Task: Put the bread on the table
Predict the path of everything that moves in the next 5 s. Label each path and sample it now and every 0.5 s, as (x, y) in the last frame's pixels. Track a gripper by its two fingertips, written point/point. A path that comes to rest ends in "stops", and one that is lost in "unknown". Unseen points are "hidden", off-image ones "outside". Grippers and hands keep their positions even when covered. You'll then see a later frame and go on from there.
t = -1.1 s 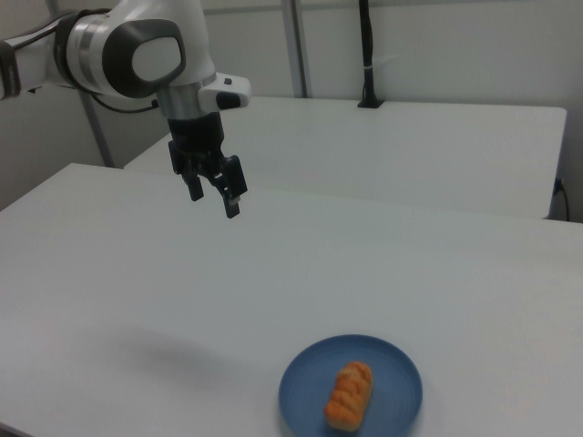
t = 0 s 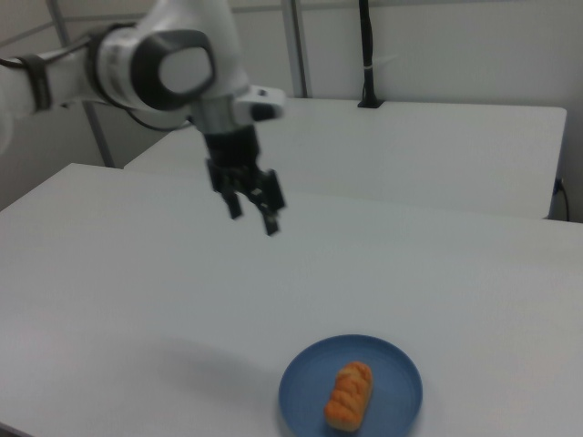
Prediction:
golden bread loaf: (349, 396) (349, 396) (349, 396) (348, 396) (317, 359) (276, 311) (209, 282) (126, 266) (43, 250) (23, 264) (23, 288)
gripper: (270, 231)/(237, 217) (352, 318)/(310, 303) (373, 387)/(327, 371) (362, 401)/(339, 393) (355, 394)/(348, 392) (314, 336)/(308, 334) (197, 248)/(192, 246) (100, 212)/(95, 211) (30, 229)/(26, 227) (31, 285)/(27, 284) (25, 305)/(20, 302)

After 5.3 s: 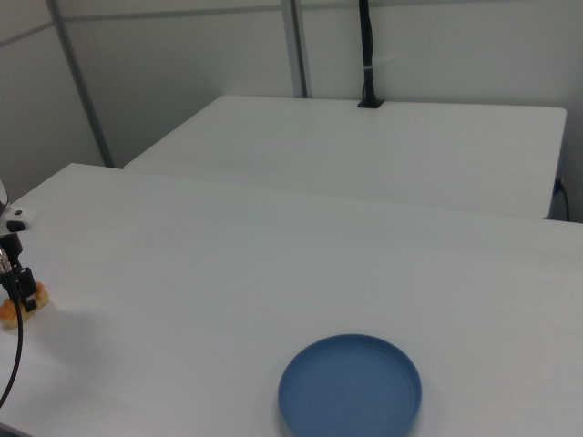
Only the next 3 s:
gripper: (27, 308)/(13, 301) (31, 307)/(13, 297) (33, 307)/(14, 297) (40, 287)/(23, 278) (65, 252)/(45, 246) (144, 208)/(116, 199) (236, 233)/(203, 220)

